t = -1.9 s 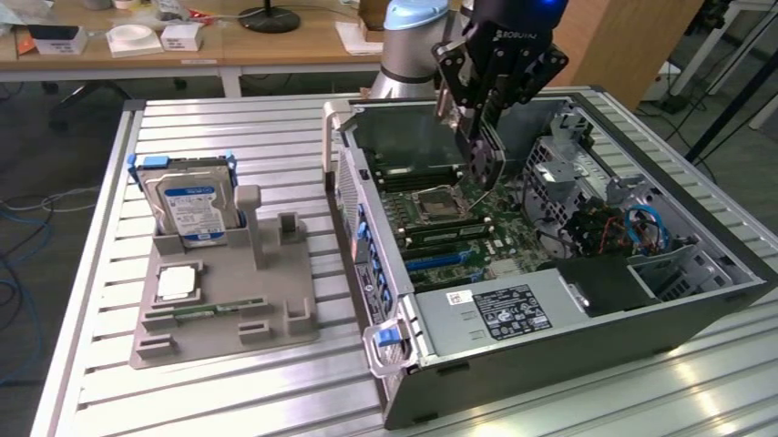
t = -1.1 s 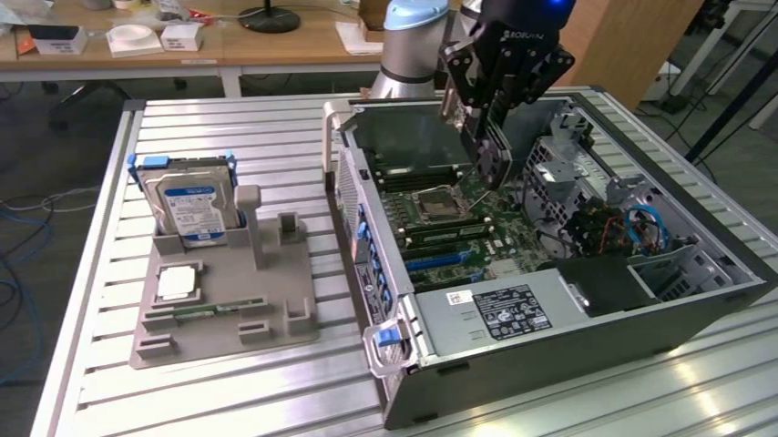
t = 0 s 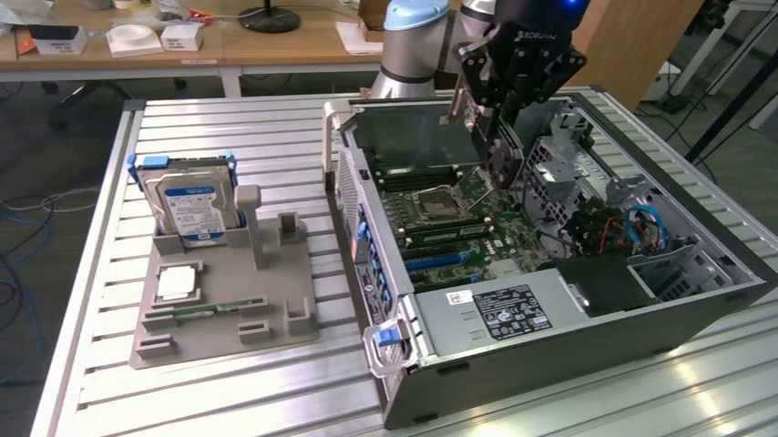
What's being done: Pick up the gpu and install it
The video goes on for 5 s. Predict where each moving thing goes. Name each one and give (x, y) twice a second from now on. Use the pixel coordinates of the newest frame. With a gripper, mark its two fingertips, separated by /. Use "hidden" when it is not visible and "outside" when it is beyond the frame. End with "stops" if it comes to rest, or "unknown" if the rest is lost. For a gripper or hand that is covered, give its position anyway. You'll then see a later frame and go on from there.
graphics card: (490, 132) (494, 131) (498, 130) (501, 129) stops
gripper: (499, 132)/(485, 133) (504, 131)/(490, 132) (507, 131)/(494, 132) (510, 131)/(497, 132) (512, 131)/(499, 132) stops

